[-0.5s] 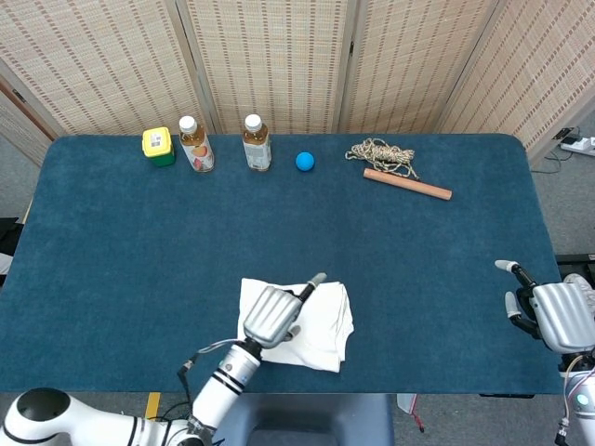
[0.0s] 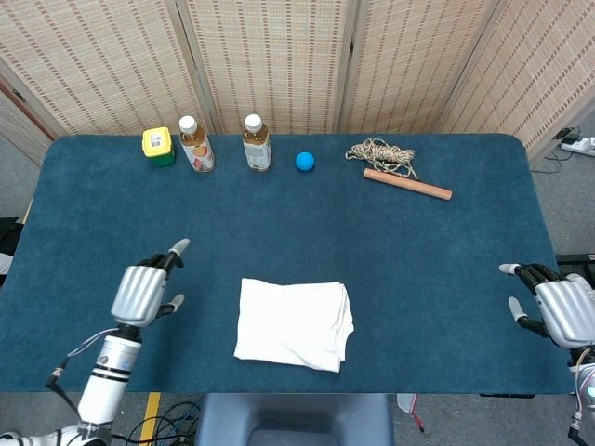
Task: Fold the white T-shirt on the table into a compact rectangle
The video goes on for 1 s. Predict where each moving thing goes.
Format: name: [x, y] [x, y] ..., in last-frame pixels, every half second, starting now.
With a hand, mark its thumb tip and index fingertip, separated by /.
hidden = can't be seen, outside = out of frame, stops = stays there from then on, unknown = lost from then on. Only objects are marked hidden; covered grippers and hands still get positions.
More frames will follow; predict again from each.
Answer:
left robot hand: [182, 296]/[188, 241] [107, 308]/[100, 253] [83, 325]/[74, 269]

